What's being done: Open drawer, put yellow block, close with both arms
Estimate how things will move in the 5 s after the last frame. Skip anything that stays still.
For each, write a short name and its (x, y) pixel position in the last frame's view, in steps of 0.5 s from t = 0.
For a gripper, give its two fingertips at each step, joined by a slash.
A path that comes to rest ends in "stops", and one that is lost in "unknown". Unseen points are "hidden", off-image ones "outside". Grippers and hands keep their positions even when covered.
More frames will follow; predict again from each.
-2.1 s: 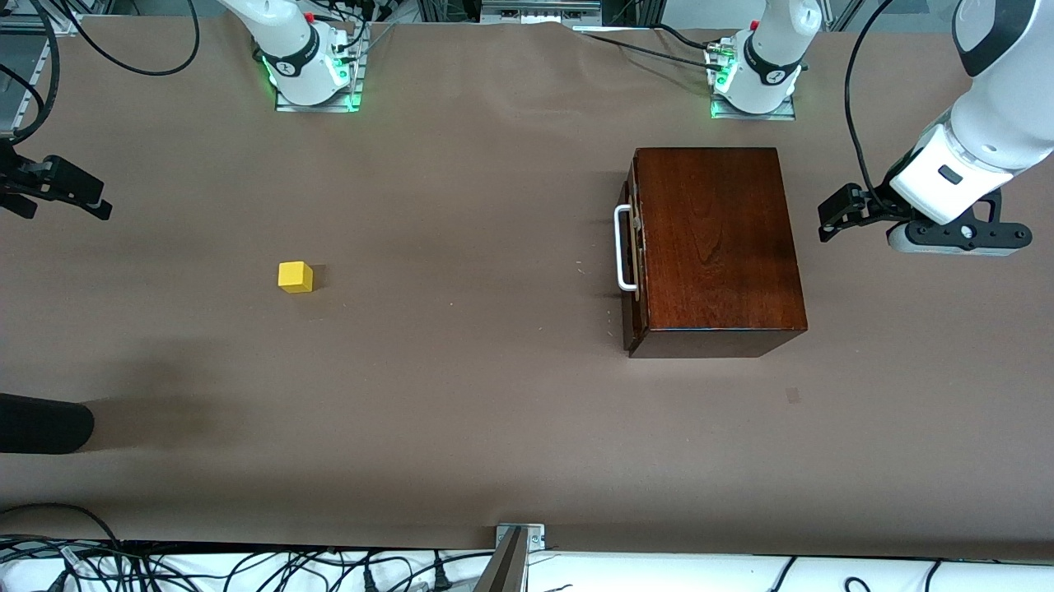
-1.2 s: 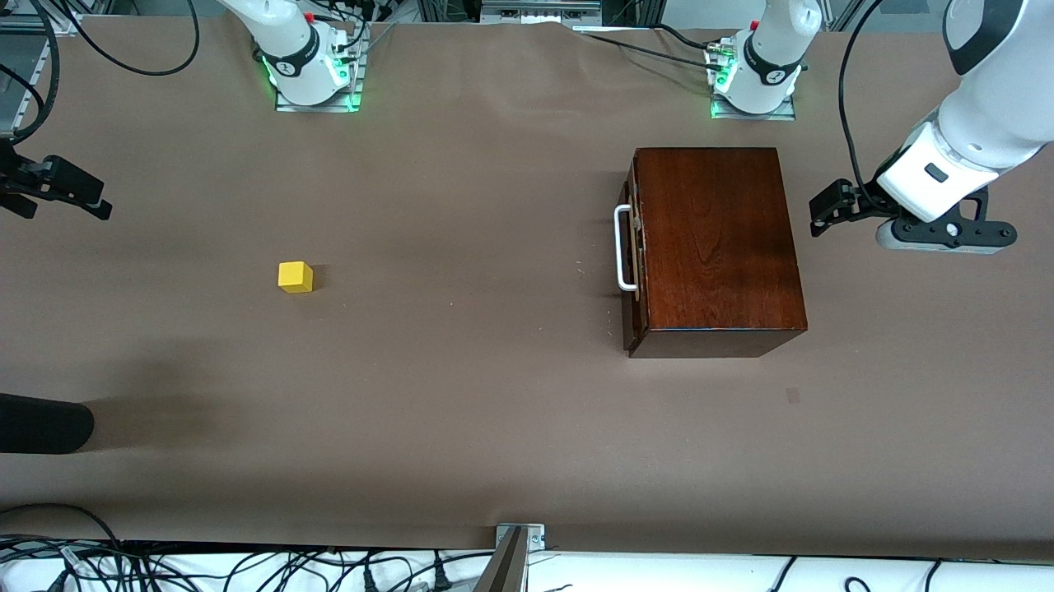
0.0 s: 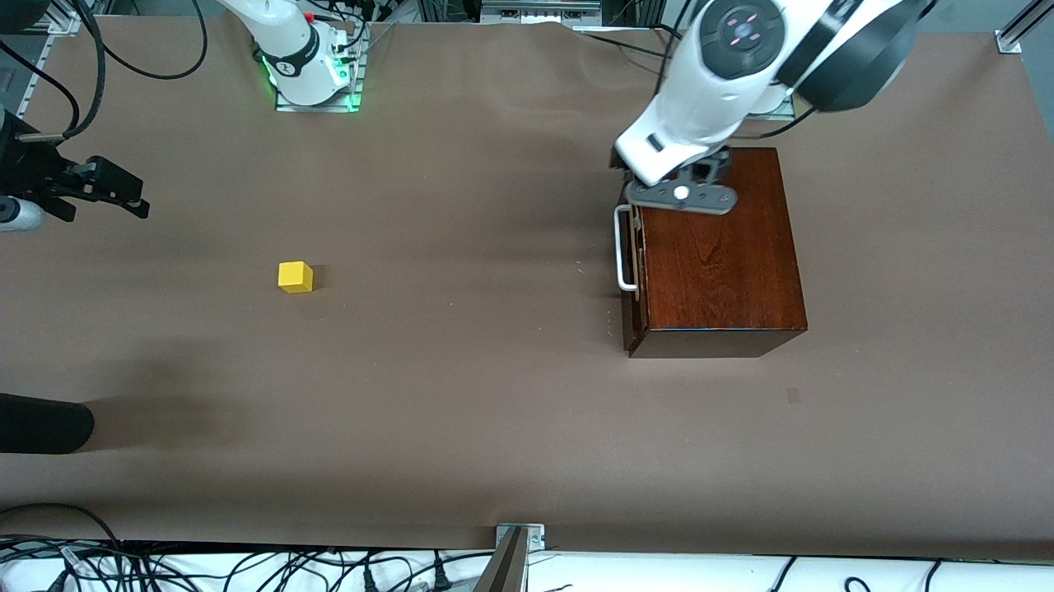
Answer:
wooden drawer with white handle: (705, 250) (705, 250) (705, 250) (705, 250) (705, 250) (674, 250) (657, 250) (647, 250) stops
robot's left gripper: (629, 171)/(687, 178) (589, 217)/(640, 222) (580, 232)/(628, 232) (581, 241)/(627, 239) (577, 245)/(622, 242) (551, 247)/(595, 242) (524, 245)/(569, 240) (510, 244)/(557, 238) (583, 235)/(639, 233) (693, 251)/(755, 259) (811, 243)/(877, 246)
robot's right gripper: (76, 215)/(144, 212) (79, 212)/(146, 210) (87, 209)/(155, 204) (87, 209)/(155, 204) (87, 209)/(155, 204) (90, 209)/(158, 205) (95, 211)/(162, 205) (114, 213)/(178, 204) (179, 246)/(233, 237) (234, 259)/(282, 249) (257, 277)/(302, 270)

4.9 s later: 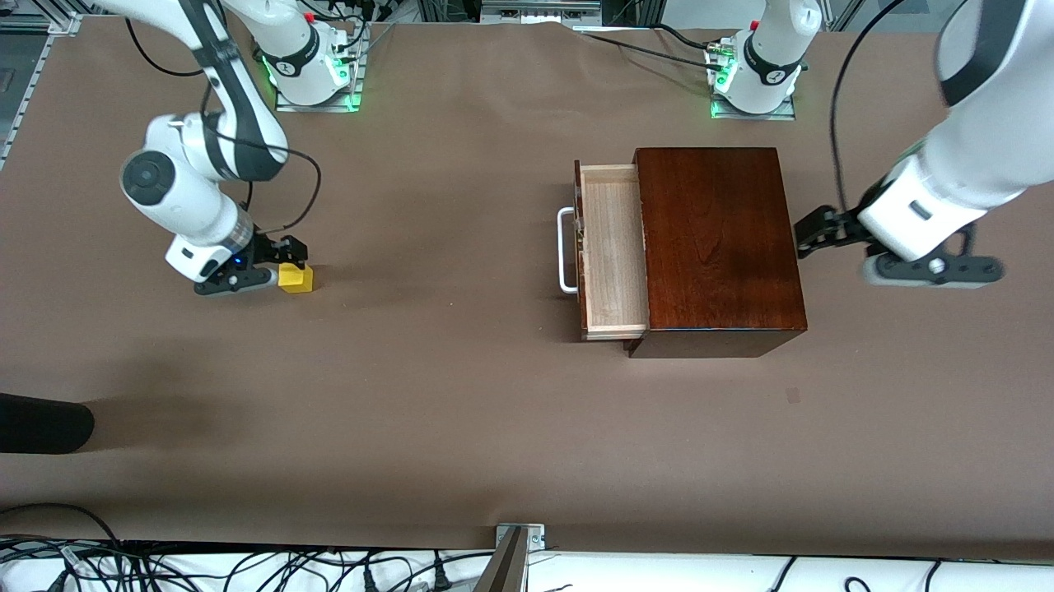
yellow block: (295, 276) (295, 276) (296, 279) (295, 292) (395, 280) (495, 268) (584, 223) (622, 204) (609, 220) (601, 232) (603, 232)
robot's left gripper: (800, 248)/(866, 251) (837, 222)/(903, 228) (840, 203)/(904, 208) stops
robot's right gripper: (254, 274)/(298, 266) (267, 282)/(309, 276) (280, 281)/(309, 278) (279, 296)/(304, 292) (361, 301)/(389, 288) (487, 279)/(509, 258) (577, 238)/(588, 212) (622, 220)/(623, 199) (609, 234)/(607, 212) (601, 246)/(599, 224) (597, 251)/(595, 224)

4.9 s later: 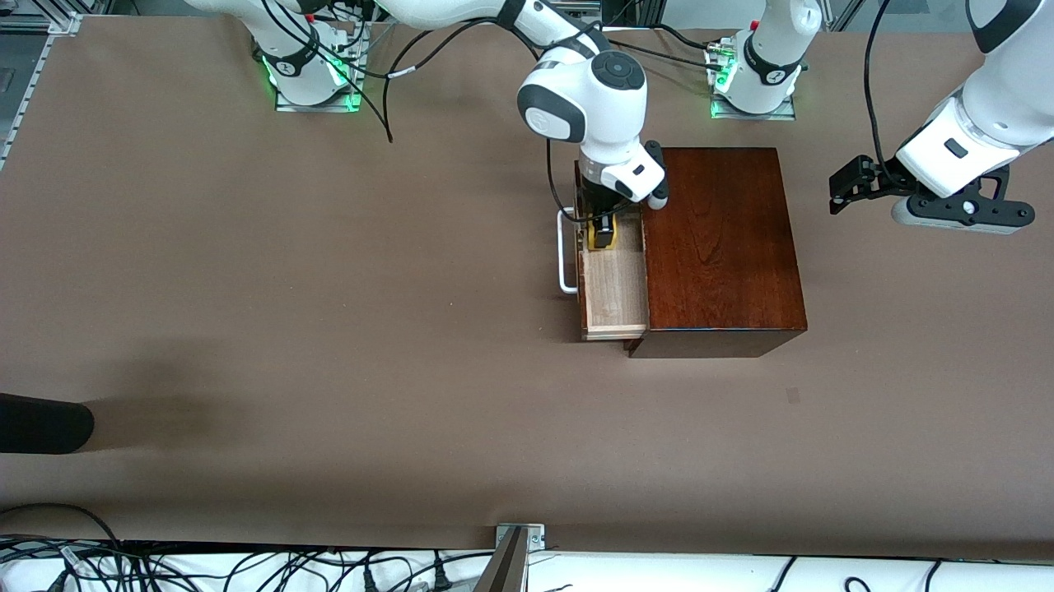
wooden drawer with white handle: (647, 250) (647, 250) (647, 250) (647, 250) (647, 250) (647, 250) (647, 250) (650, 250) (689, 250) (705, 250) (705, 250)
robot's left gripper: (837, 205)/(901, 213) (835, 205)/(900, 212) (832, 197)/(898, 205) (787, 185)/(849, 200) (700, 184)/(750, 213) (582, 184)/(617, 224) (528, 207)/(534, 253) (560, 215)/(555, 259) (610, 220)/(612, 266) (604, 222)/(615, 269) (699, 253)/(742, 298)
robot's right gripper: (600, 247)/(598, 224) (596, 255)/(596, 216) (541, 245)/(556, 196) (354, 316)/(400, 264) (196, 258)/(262, 218) (158, 197)/(225, 175) (149, 203)/(216, 189) (138, 215)/(205, 204) (133, 219)/(199, 209) (130, 219)/(196, 210) (121, 220)/(188, 212)

